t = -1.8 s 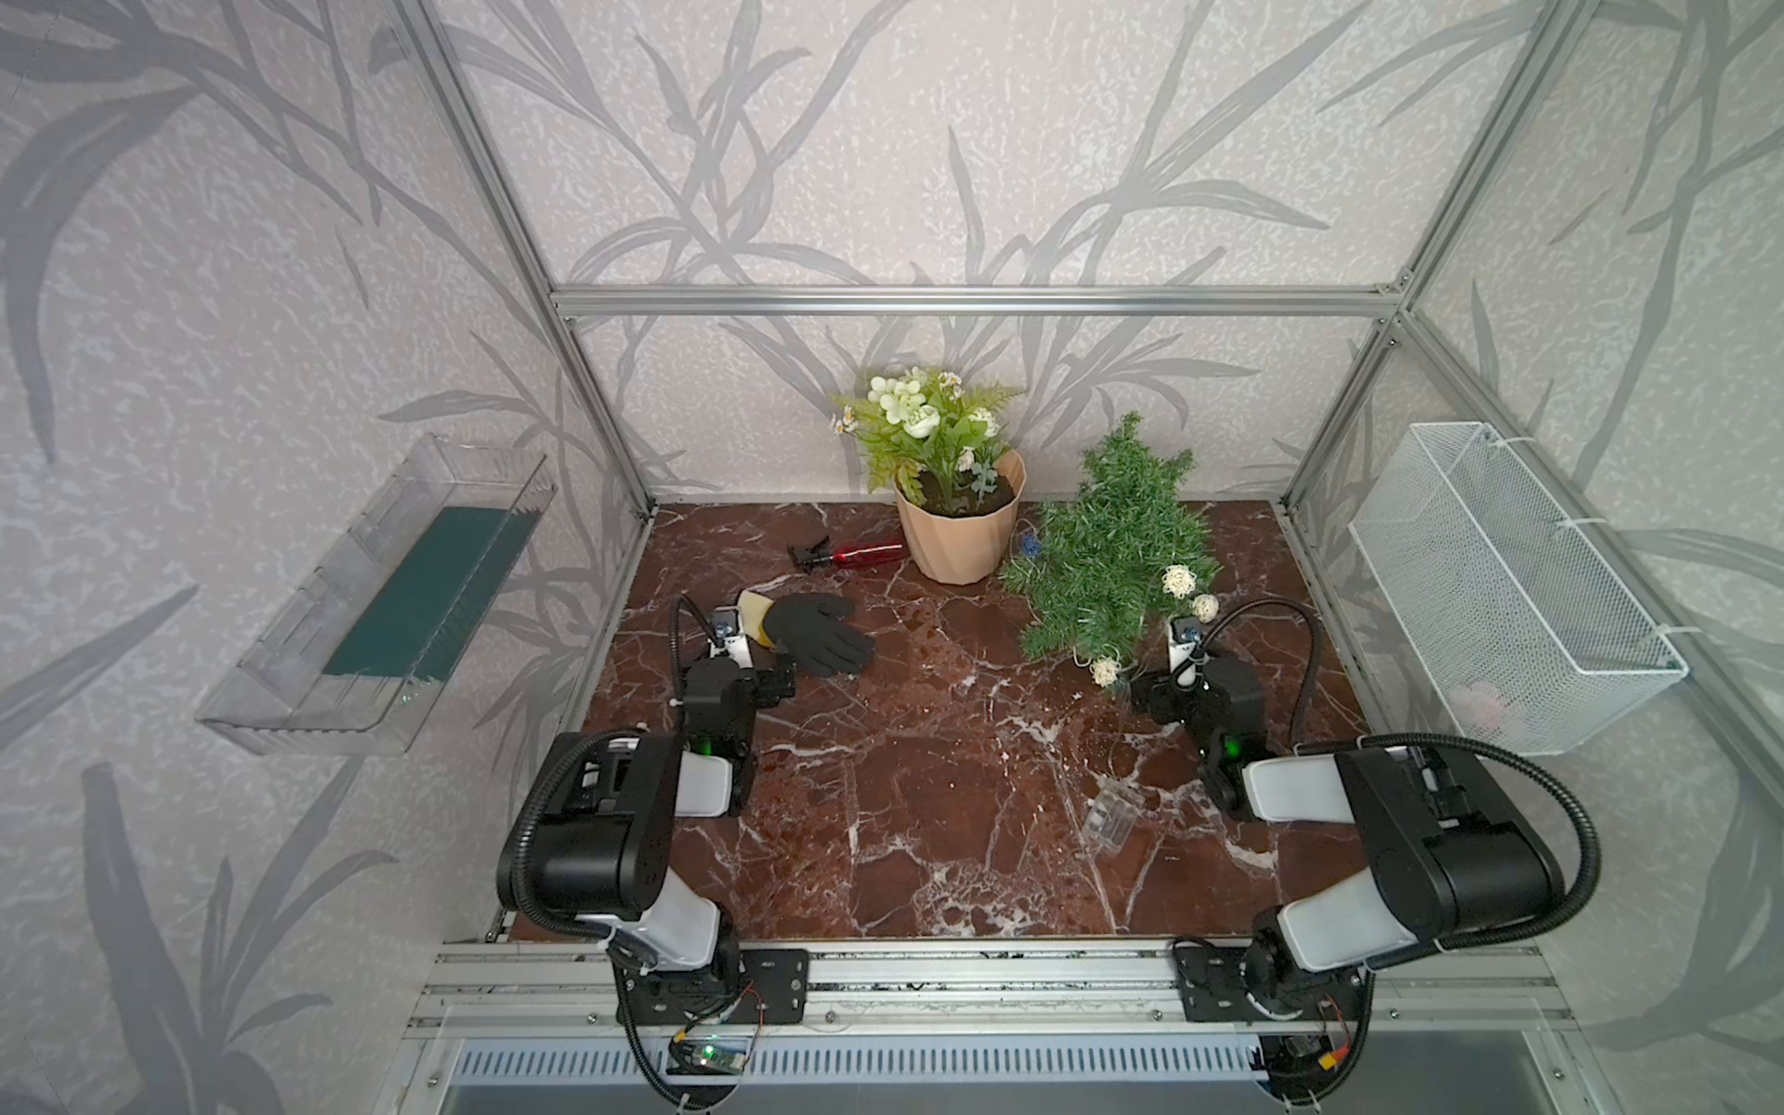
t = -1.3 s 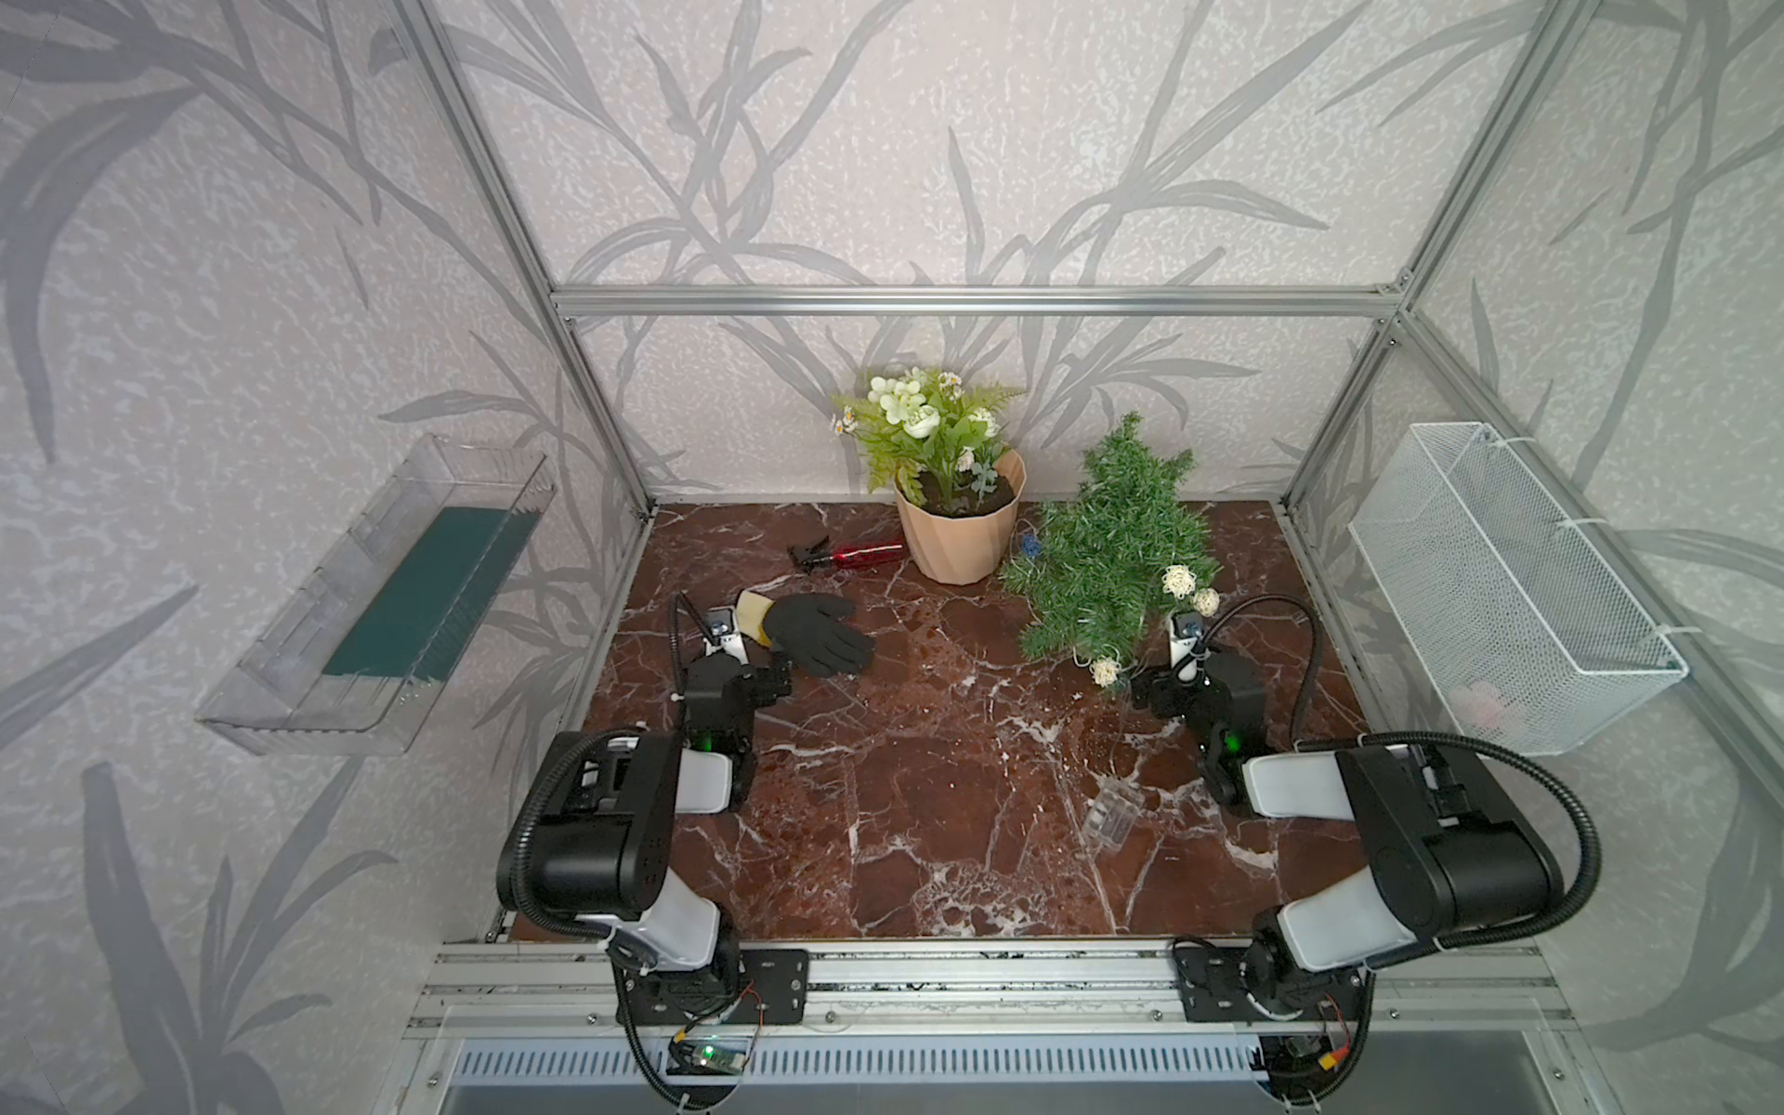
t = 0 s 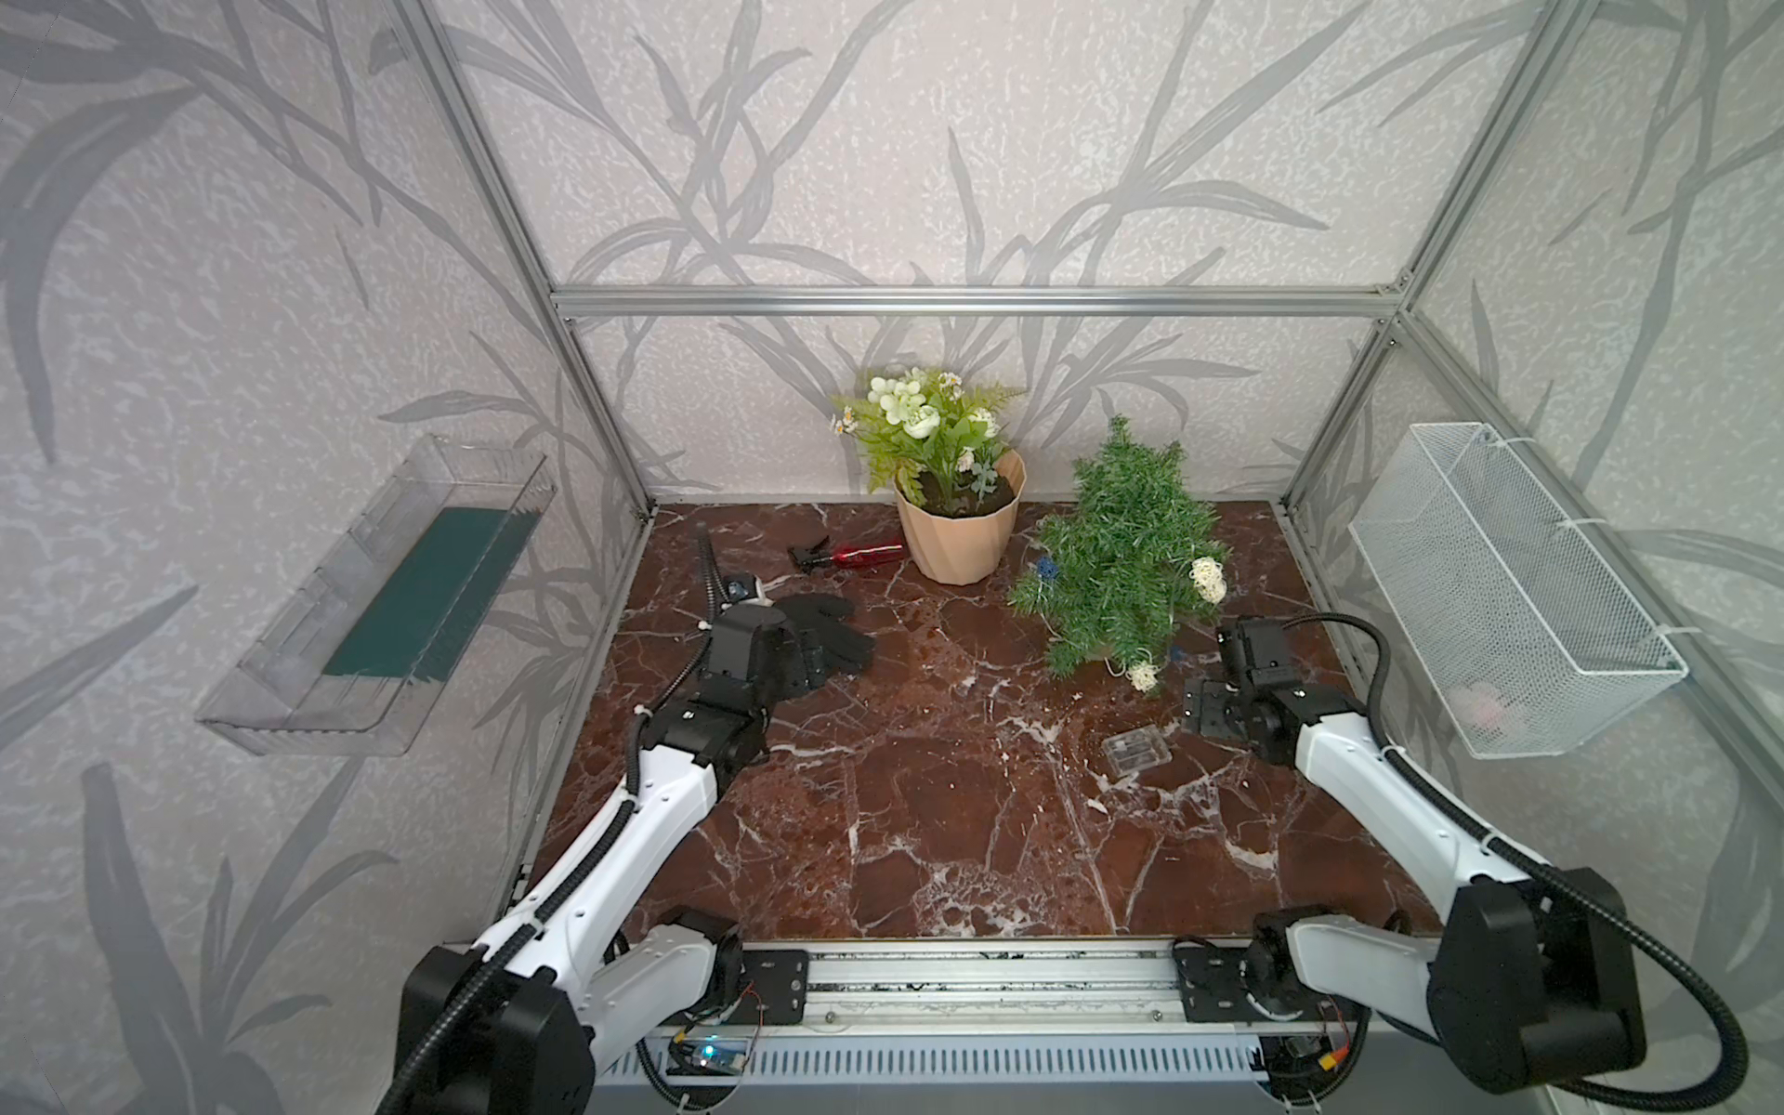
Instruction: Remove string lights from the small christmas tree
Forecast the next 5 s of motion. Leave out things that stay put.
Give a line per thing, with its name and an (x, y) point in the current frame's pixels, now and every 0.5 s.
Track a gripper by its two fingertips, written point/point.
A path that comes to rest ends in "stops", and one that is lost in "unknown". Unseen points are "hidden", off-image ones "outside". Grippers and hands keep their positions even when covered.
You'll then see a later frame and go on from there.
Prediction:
left gripper: (789, 638)/(822, 647) (815, 646)/(847, 658) (920, 633)/(931, 655) (1034, 563)/(1048, 577) (1043, 565)/(1054, 579) (1045, 565)/(1053, 581) (1046, 568)/(1053, 586) (1056, 566)/(1065, 584) stops
right gripper: (1187, 700)/(1204, 686) (1179, 704)/(1193, 687) (1054, 638)/(1068, 622) (1151, 560)/(1162, 538) (1159, 576)/(1169, 555) (1165, 588)/(1174, 569) (1164, 592)/(1172, 572) stops

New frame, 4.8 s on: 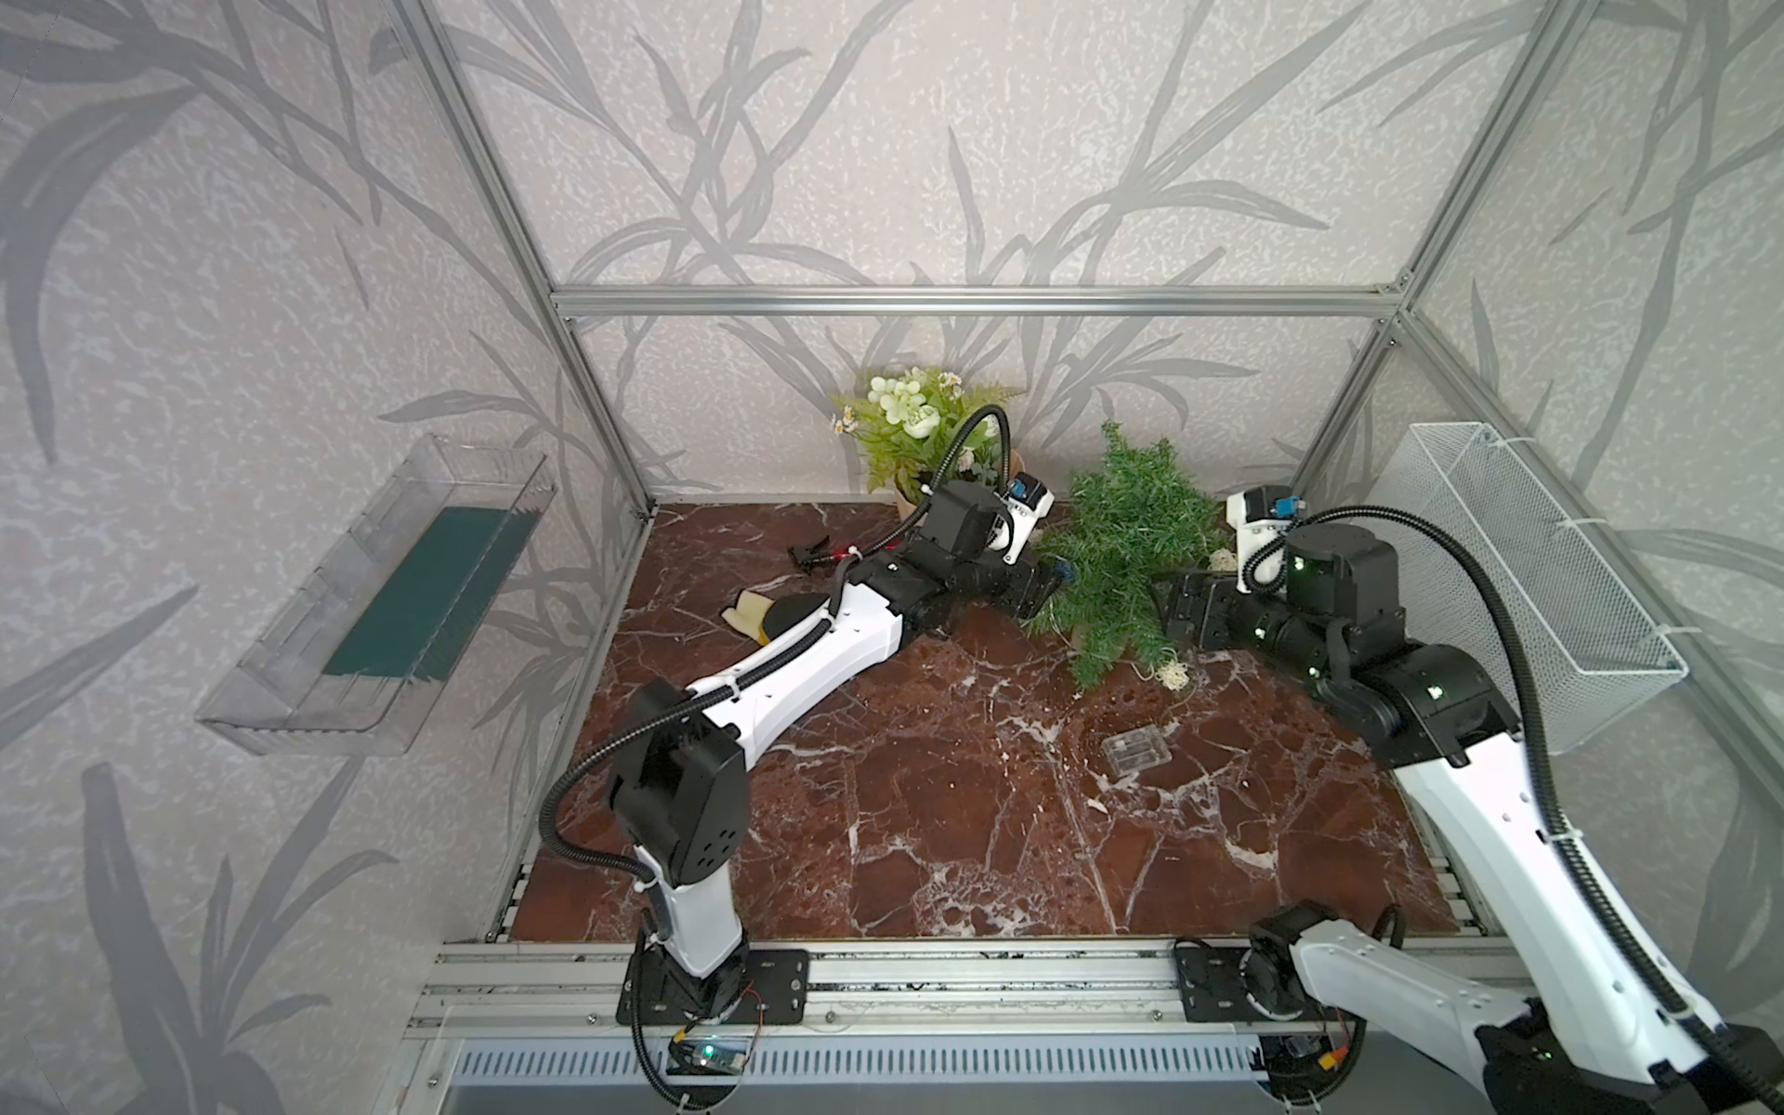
left gripper: (1059, 563)/(1068, 580) (1064, 554)/(1070, 567) (1062, 545)/(1068, 556) (1054, 532)/(1059, 544) (1060, 495)/(1065, 506) (1077, 444)/(1082, 456) (1049, 413)/(1054, 441) (1042, 402)/(1052, 419) (1048, 455)/(1057, 475) (1058, 518)/(1062, 538) (1052, 553)/(1053, 575)
right gripper: (1154, 599)/(1162, 580) (1154, 599)/(1162, 580) (1154, 599)/(1162, 580) (1154, 599)/(1162, 580) (1157, 589)/(1165, 570) (1172, 566)/(1180, 547) (1171, 535)/(1180, 515) (1124, 482)/(1140, 463) (1116, 437)/(1124, 424) (1115, 427)/(1123, 416) (1151, 418)/(1162, 406)

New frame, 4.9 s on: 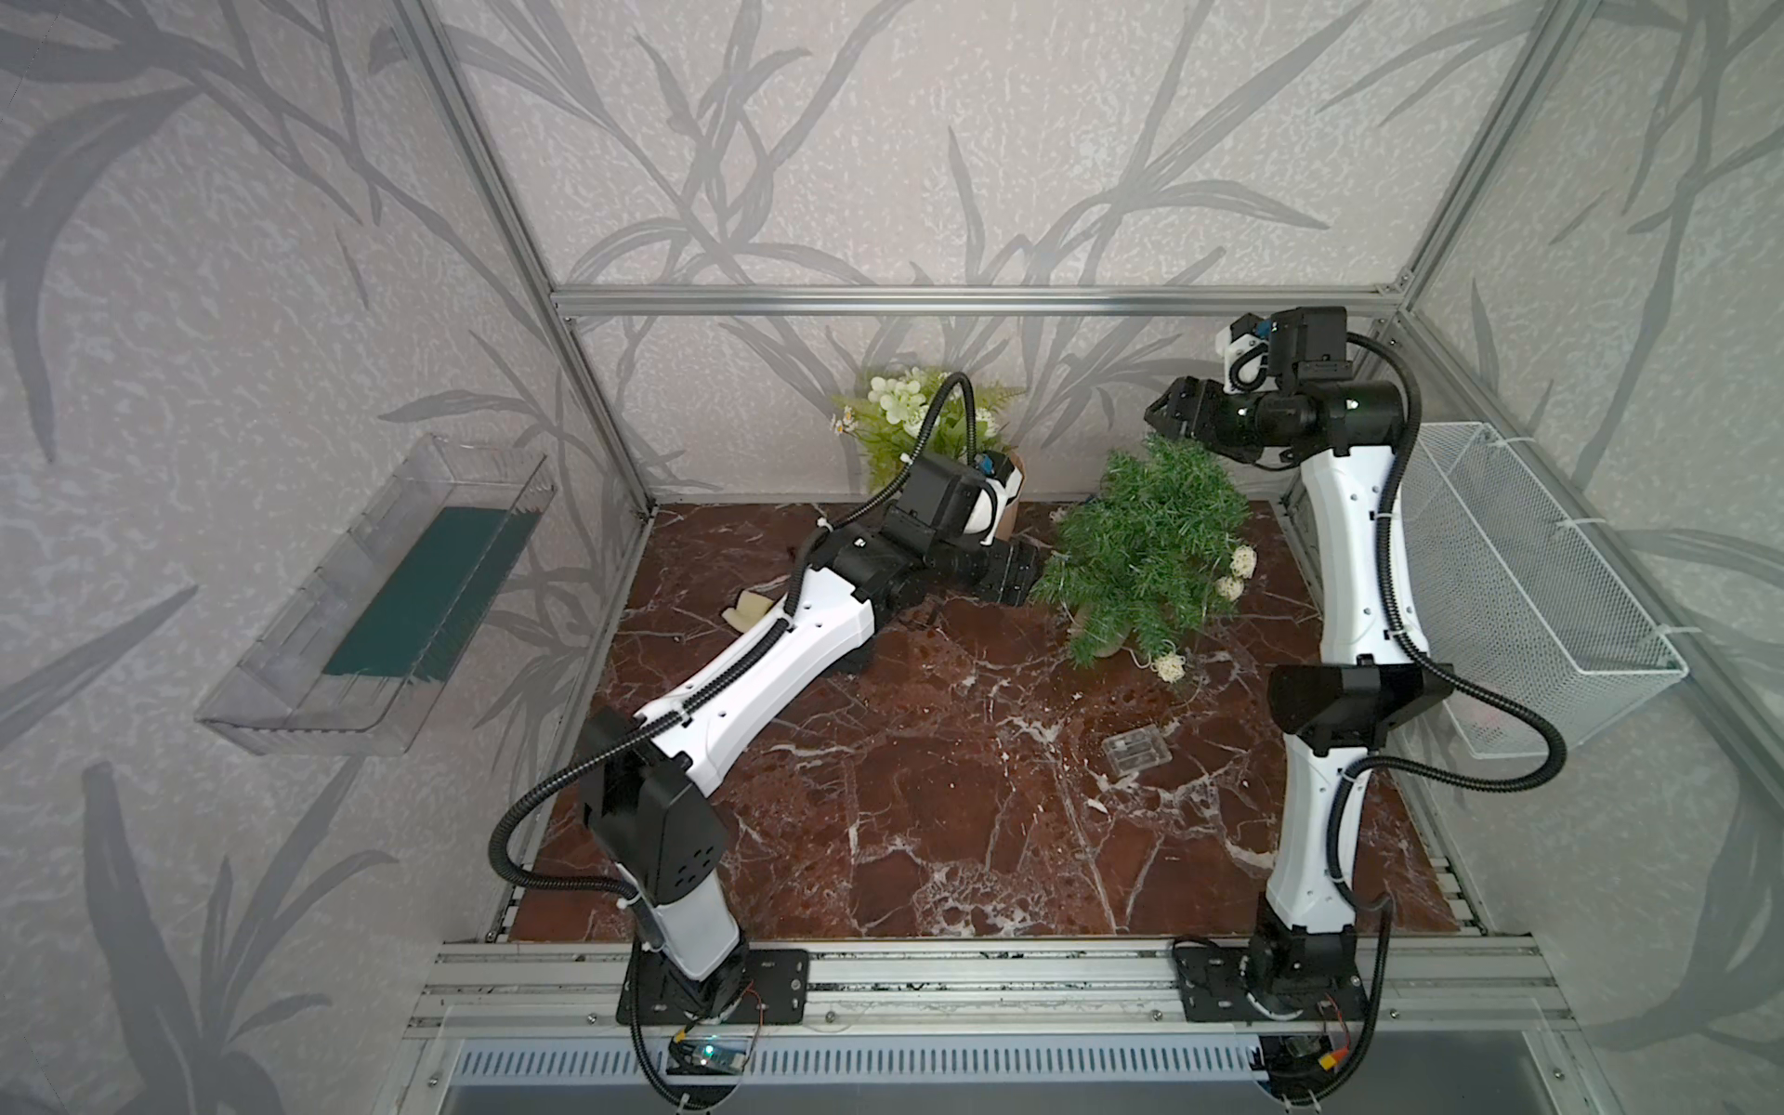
left gripper: (1045, 555)/(1045, 577) (1072, 548)/(1074, 570) (1094, 546)/(1097, 568) (1090, 562)/(1091, 586) (1086, 582)/(1082, 607) (1111, 602)/(1105, 627) (1126, 613)/(1121, 638) (1126, 613)/(1121, 638) (1105, 613)/(1100, 638) (1071, 625)/(1066, 651) (1051, 638)/(1045, 663)
right gripper: (1146, 421)/(1154, 410) (1164, 411)/(1182, 395) (1185, 419)/(1209, 400) (1184, 448)/(1204, 429) (1174, 474)/(1189, 454) (1195, 499)/(1207, 480) (1214, 530)/(1227, 510) (1215, 566)/(1229, 546) (1172, 592)/(1186, 573) (1125, 611)/(1139, 591) (1118, 602)/(1132, 583)

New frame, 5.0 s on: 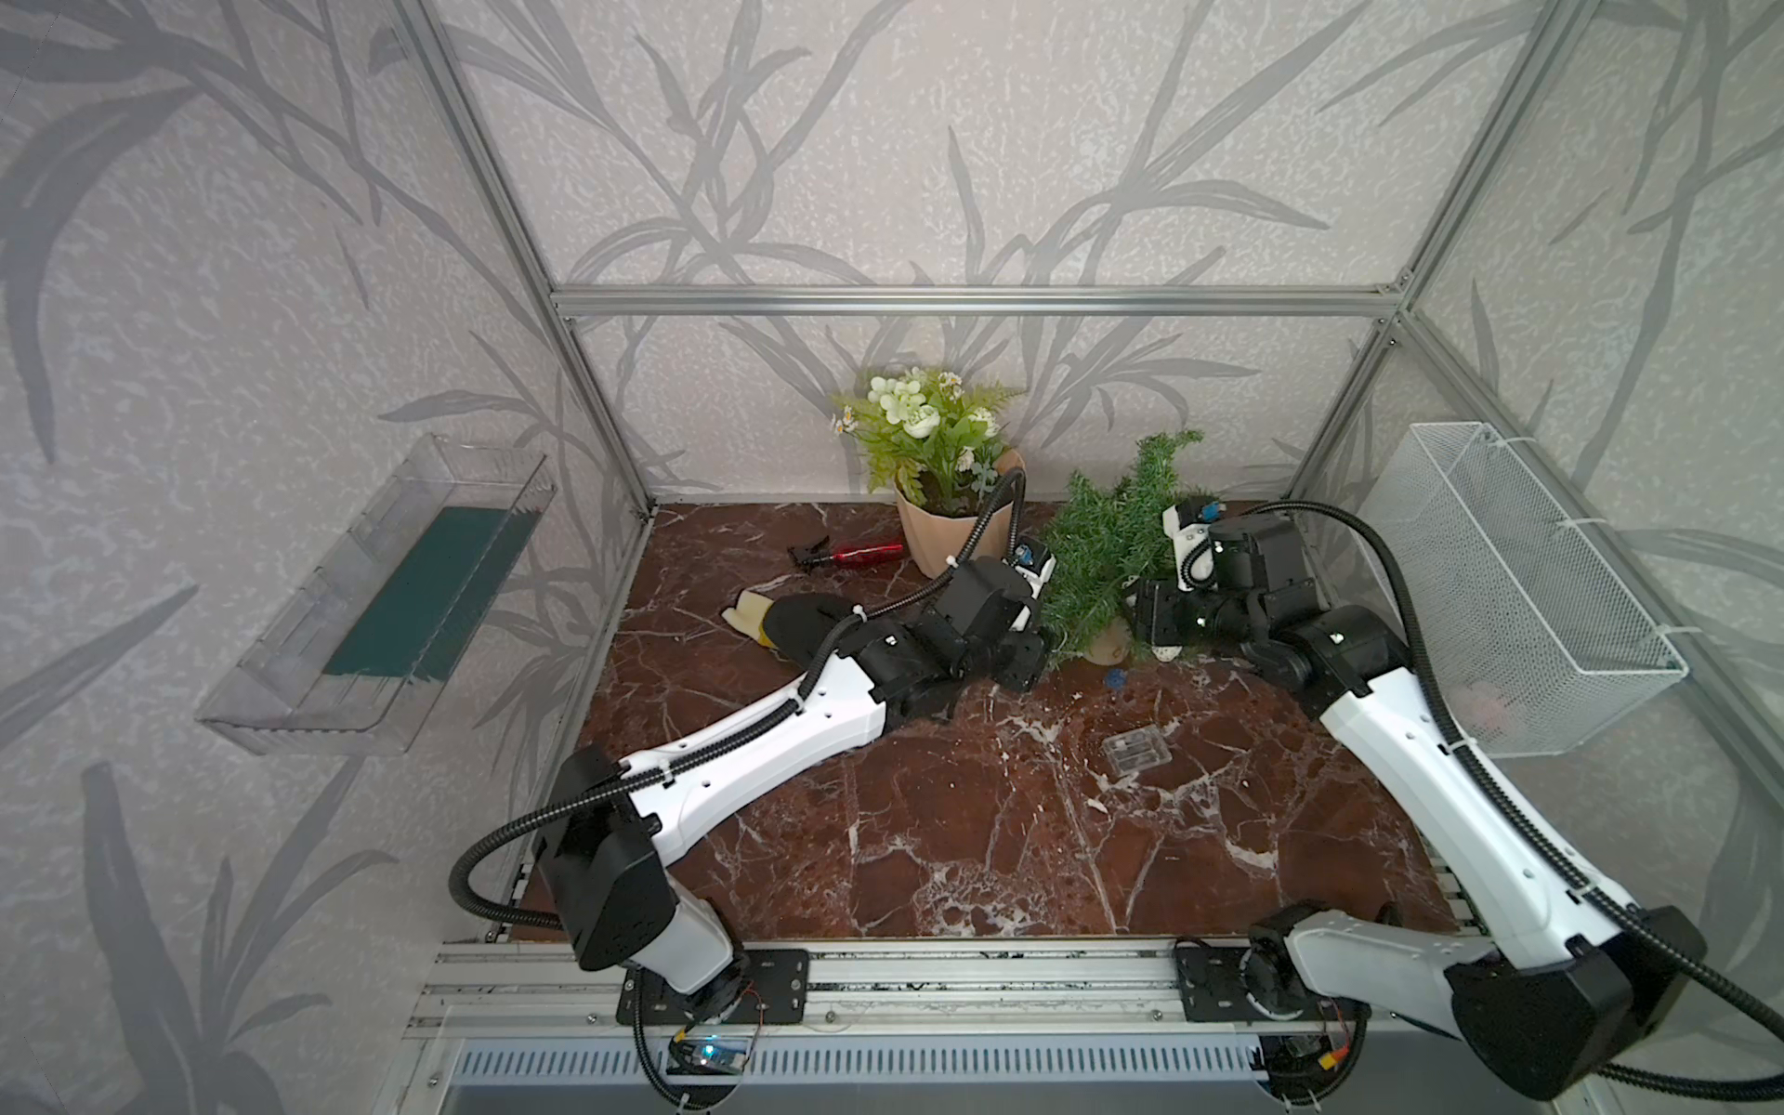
clear battery box: (1134, 750) (1134, 750) (1134, 750) (1134, 750) (1134, 750) (1134, 750) (1134, 750) (1118, 758) (1107, 761) (1109, 781) (1109, 783)
left gripper: (1051, 638)/(1045, 663) (1062, 638)/(1056, 663) (1065, 647)/(1059, 672) (1081, 636)/(1075, 661) (1069, 644)/(1063, 669) (1065, 653)/(1058, 678) (1062, 658)/(1054, 683) (1040, 663)/(1031, 691) (1023, 675)/(1015, 702) (1013, 675)/(1005, 702) (1034, 672)/(1024, 698)
right gripper: (1118, 602)/(1132, 583) (1238, 591)/(1249, 571) (1199, 661)/(1210, 641) (1199, 637)/(1213, 617) (1201, 653)/(1213, 633) (1188, 664)/(1202, 644) (1143, 689)/(1157, 672) (1087, 697)/(1101, 677) (1043, 728)/(1056, 708) (1111, 713)/(1128, 693) (1191, 622)/(1205, 605)

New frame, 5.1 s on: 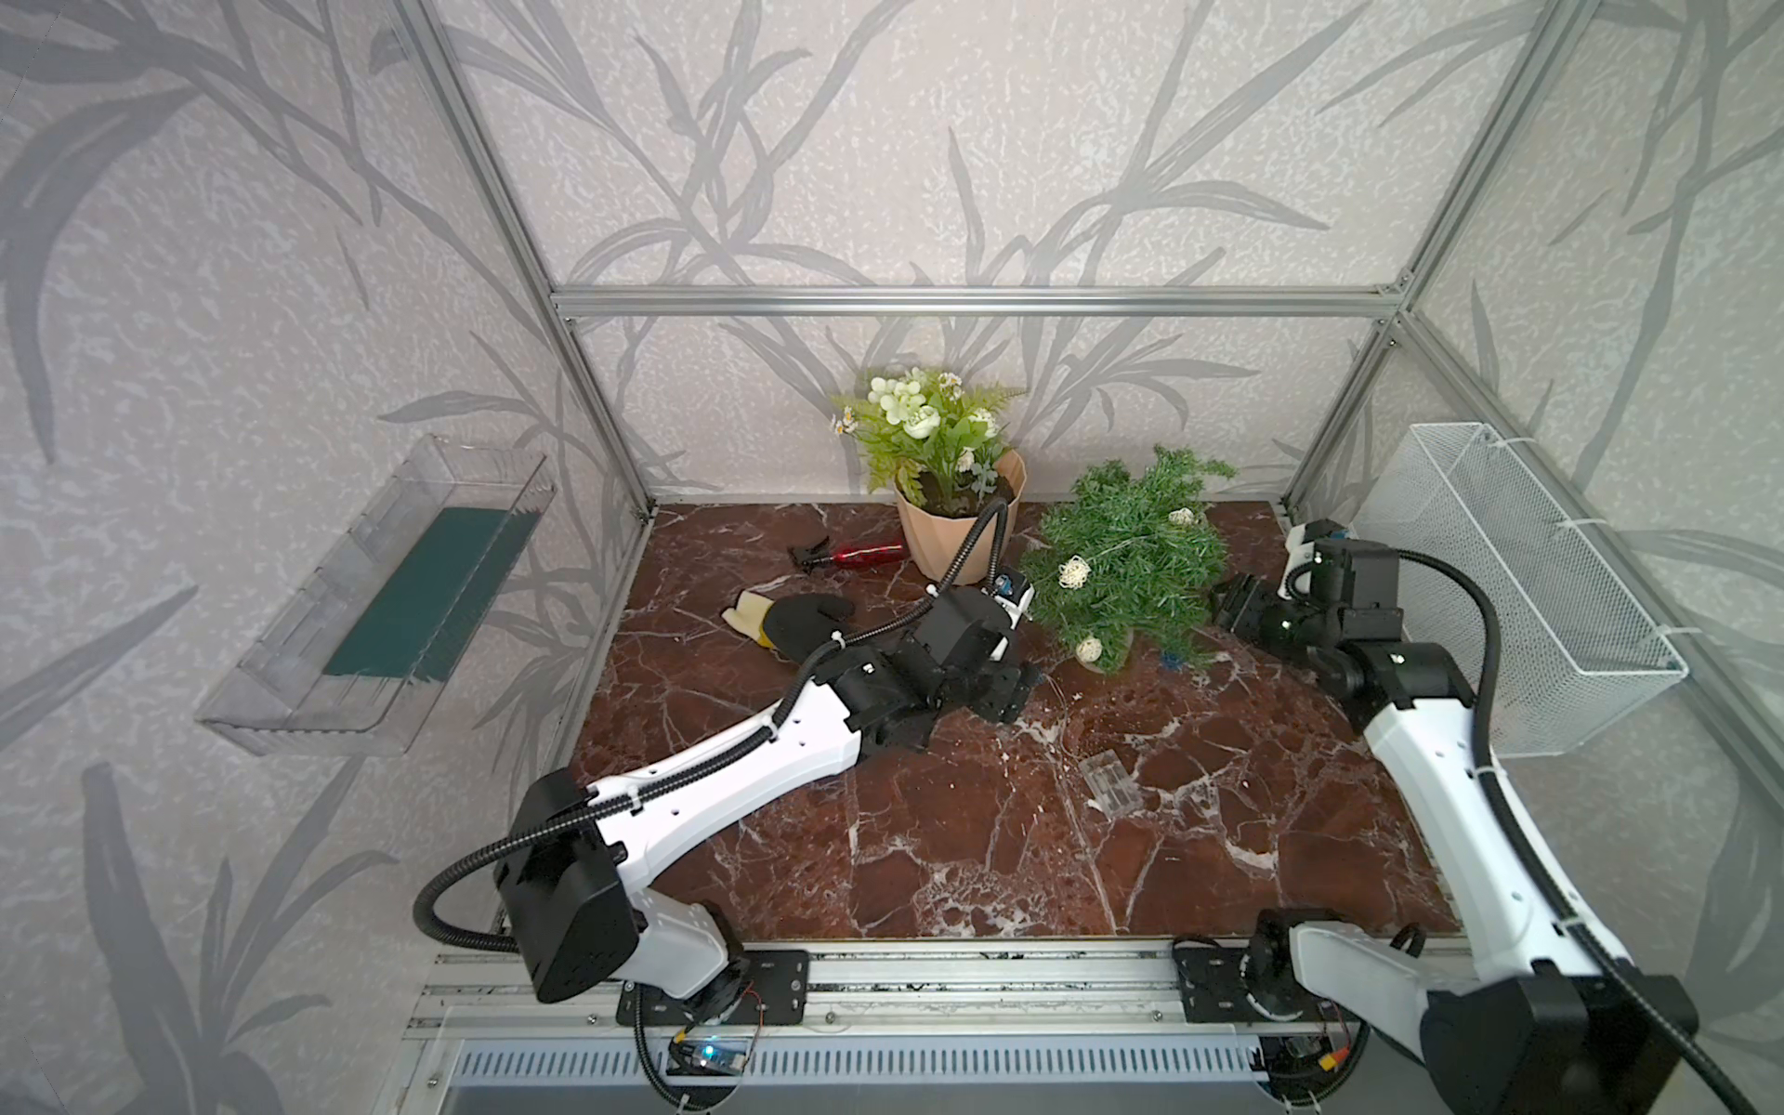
string lights with white and blue balls: (1109, 616) (1109, 616) (1093, 608) (1097, 608) (1101, 608) (1101, 607) (1103, 603) (1107, 599) (1103, 591) (1084, 587) (1054, 583)
left gripper: (1040, 672)/(1029, 697) (1040, 669)/(1029, 694) (1037, 669)/(1029, 694) (1024, 670)/(1016, 695) (1031, 671)/(1022, 696) (1040, 669)/(1031, 694) (1039, 668)/(1030, 693) (1037, 666)/(1026, 691) (1023, 660)/(1014, 685) (1007, 624)/(1000, 650) (995, 569)/(990, 597)
right gripper: (1207, 602)/(1221, 585) (1176, 613)/(1190, 597) (1090, 619)/(1104, 599) (1163, 634)/(1177, 618) (1188, 634)/(1199, 621) (1185, 617)/(1195, 606) (1213, 604)/(1221, 593) (1240, 580)/(1249, 569) (1203, 536)/(1209, 525) (1113, 505)/(1119, 494) (984, 491)/(990, 482)

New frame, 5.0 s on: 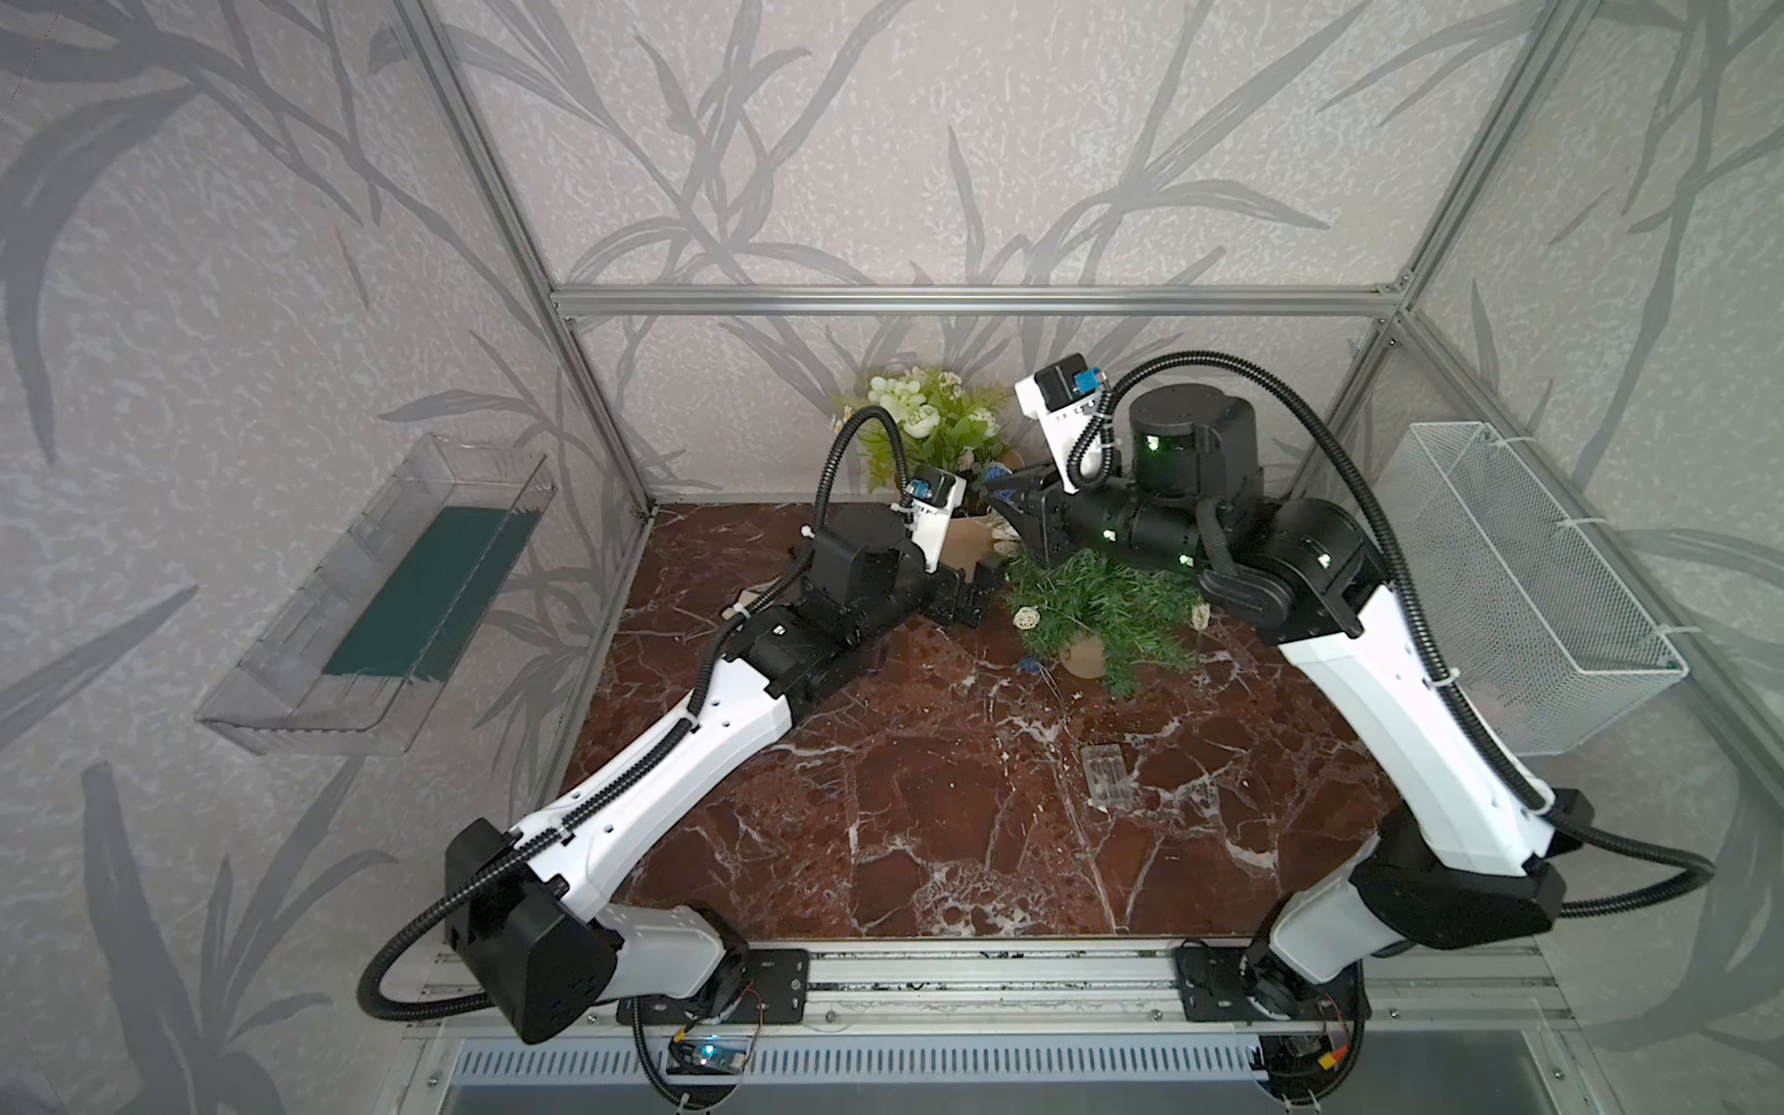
string lights with white and blue balls: (1054, 583) (1034, 571) (1034, 574) (1025, 584) (1017, 594) (1013, 599) (1013, 593) (1010, 598) (997, 606) (970, 633) (955, 655)
left gripper: (995, 569)/(990, 597) (998, 544)/(990, 571) (964, 530)/(959, 555) (913, 553)/(929, 569) (889, 577)/(914, 591) (936, 631)/(973, 623) (955, 611)/(985, 613) (930, 578)/(952, 590) (887, 549)/(901, 569) (868, 528)/(861, 576) (840, 587)/(864, 629)
right gripper: (984, 491)/(990, 482) (931, 421)/(937, 413) (934, 426)/(939, 418) (929, 473)/(935, 465) (939, 502)/(945, 493) (930, 510)/(933, 500) (931, 502)/(934, 491) (924, 516)/(927, 507) (971, 553)/(993, 517) (1024, 603)/(1060, 546) (1064, 615)/(1108, 561)

